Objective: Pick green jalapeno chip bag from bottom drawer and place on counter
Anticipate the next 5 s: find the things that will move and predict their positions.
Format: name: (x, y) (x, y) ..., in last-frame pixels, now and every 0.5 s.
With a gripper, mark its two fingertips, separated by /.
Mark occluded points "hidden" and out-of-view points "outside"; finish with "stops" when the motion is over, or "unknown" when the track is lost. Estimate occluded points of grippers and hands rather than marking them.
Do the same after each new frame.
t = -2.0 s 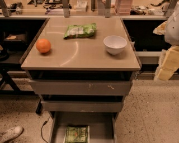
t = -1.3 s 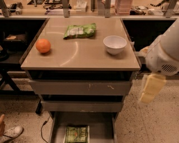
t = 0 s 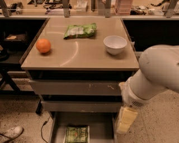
robot gripper: (119, 132)/(119, 85) (107, 138)/(109, 97) (95, 142)/(98, 109) (88, 142)/(93, 112) (83, 141)/(89, 113) (81, 142)/(88, 114) (79, 142)/(86, 116) (78, 142)/(84, 118) (78, 142)/(84, 121) (78, 142)/(83, 124) (77, 142)/(83, 126)

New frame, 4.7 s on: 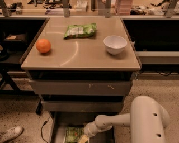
green jalapeno chip bag: (77, 135) (77, 135) (77, 135) (76, 137) (74, 140) (72, 142) (72, 142) (75, 137) (78, 136) stops
robot gripper: (78, 142)/(83, 125) (77, 142)/(82, 127) (76, 142)/(81, 128) (75, 142)/(79, 129) (75, 141)/(77, 134) (76, 140)/(77, 137) (76, 140)/(76, 137) (78, 137)/(79, 134) (82, 135)/(83, 133) (83, 134)/(83, 131) (83, 133)/(84, 131)

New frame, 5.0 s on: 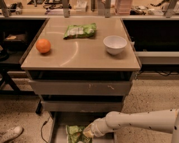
green jalapeno chip bag: (79, 135) (79, 132) (79, 128) (78, 124) (77, 116) (75, 107) (69, 94) (66, 71) (62, 59) (61, 53) (66, 48)
robot gripper: (83, 133)/(84, 131) (83, 129)/(83, 127) (82, 125)/(83, 123) (82, 120)/(83, 117) (81, 112)/(82, 109) (79, 102)/(80, 99) (74, 87)/(76, 84) (70, 61)/(71, 58) (66, 48)/(67, 45) (65, 42)/(66, 39) (68, 36)/(70, 34)

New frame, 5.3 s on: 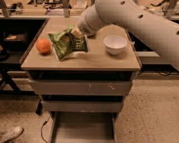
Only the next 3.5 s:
green jalapeno chip bag: (69, 44) (70, 45) (72, 45) (72, 45) (76, 45) (75, 46) stops
robot gripper: (71, 33)/(73, 30) (74, 34)/(75, 32) (76, 37)/(77, 34) (76, 37)/(77, 34) (73, 44)/(77, 32) (72, 49)/(78, 30) (75, 44)/(83, 22) (93, 21)/(100, 5)

